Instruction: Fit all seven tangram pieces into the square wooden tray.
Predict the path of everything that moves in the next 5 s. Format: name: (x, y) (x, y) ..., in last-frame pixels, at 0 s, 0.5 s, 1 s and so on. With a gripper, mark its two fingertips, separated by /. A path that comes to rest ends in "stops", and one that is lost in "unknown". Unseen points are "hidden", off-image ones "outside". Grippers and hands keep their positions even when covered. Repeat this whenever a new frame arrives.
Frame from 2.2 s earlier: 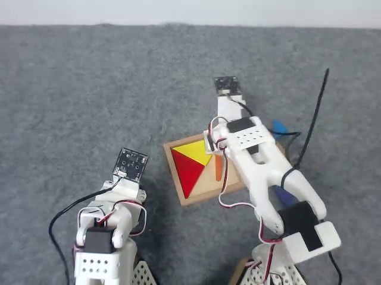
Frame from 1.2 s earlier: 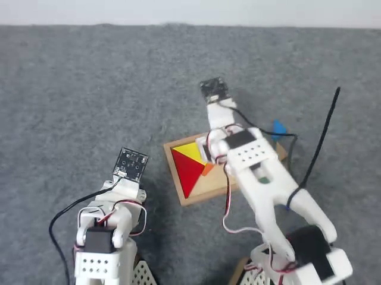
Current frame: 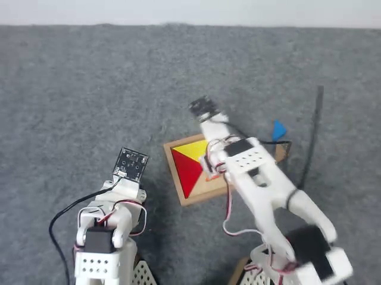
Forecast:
orange parallelogram piece: (217, 170) (217, 170) (211, 174) (206, 178) (203, 181) (200, 184) stops
right gripper: (214, 170)/(221, 166) (224, 166)/(231, 163) (217, 171)/(223, 168) (210, 177)/(216, 173) (208, 182)/(215, 178) (206, 187)/(213, 182) (209, 182)/(216, 177) (216, 171)/(223, 168) (215, 174)/(221, 170) (211, 177)/(218, 173) (205, 180)/(212, 176)

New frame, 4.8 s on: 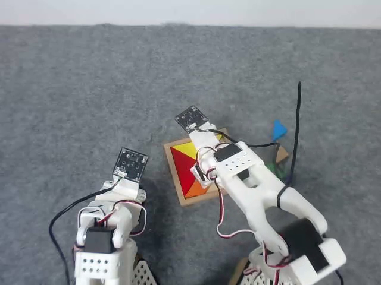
orange parallelogram piece: (198, 186) (198, 186) (198, 186) (204, 178) (214, 164) (222, 154) stops
right gripper: (205, 180)/(212, 176) (208, 181)/(214, 177) (208, 187)/(214, 182) (211, 180)/(218, 176) (218, 163)/(225, 160) (226, 150)/(232, 147) (238, 151)/(246, 149) (271, 154)/(283, 153) (280, 150)/(294, 151) (279, 149)/(291, 150) (267, 152)/(279, 150)

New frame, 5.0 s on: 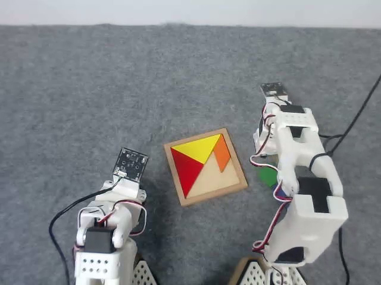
small tan triangle piece: (276, 153) hidden hidden hidden hidden (220, 163) (215, 163) stops
right gripper: (267, 152)/(279, 150) (250, 153)/(261, 150) (232, 154)/(243, 150) (213, 159)/(224, 155) (211, 160)/(222, 156) (215, 161)/(225, 156) (208, 162)/(218, 157) (204, 164)/(215, 159) (210, 168)/(220, 163) (208, 162)/(218, 157) (213, 151)/(227, 146)

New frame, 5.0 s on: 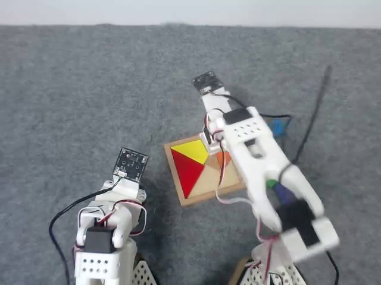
green square piece: (271, 175) (271, 175) (271, 174) (266, 170) (248, 157) hidden hidden hidden (210, 178) stops
right gripper: (213, 151)/(227, 146) (258, 163)/(277, 159) (260, 177)/(278, 167) (257, 175)/(274, 164) (230, 164)/(247, 153) (208, 177)/(221, 162) (203, 185)/(214, 168) (203, 185)/(214, 168) (218, 174)/(232, 158) (248, 151)/(264, 141) (265, 138)/(282, 134)

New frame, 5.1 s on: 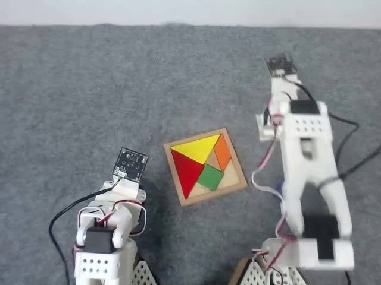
right gripper: (268, 135)/(286, 132) (262, 131)/(282, 129) (266, 131)/(284, 130) (266, 131)/(283, 130) (263, 134)/(277, 132) (243, 154)/(254, 149) (222, 175)/(230, 166) (213, 185)/(218, 173) (211, 187)/(213, 175) (206, 186)/(207, 174) (202, 190)/(202, 177)

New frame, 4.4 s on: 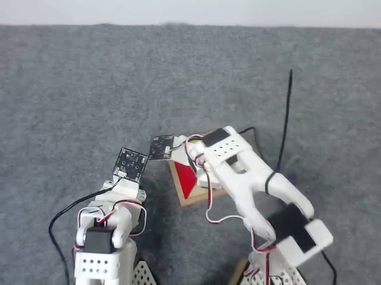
dark blue triangle piece: (286, 189) (286, 189) (286, 189) (286, 189) (286, 189) (286, 189) (286, 189) (286, 188) hidden (285, 156) (284, 156)
right gripper: (207, 185)/(208, 173) (203, 189)/(203, 177) (199, 193)/(198, 180) (200, 191)/(199, 178) (227, 178)/(233, 165) (263, 187)/(276, 176) (277, 195)/(292, 187) (274, 189)/(292, 183) (286, 176)/(301, 173) (280, 160)/(293, 157) (286, 153)/(298, 151)

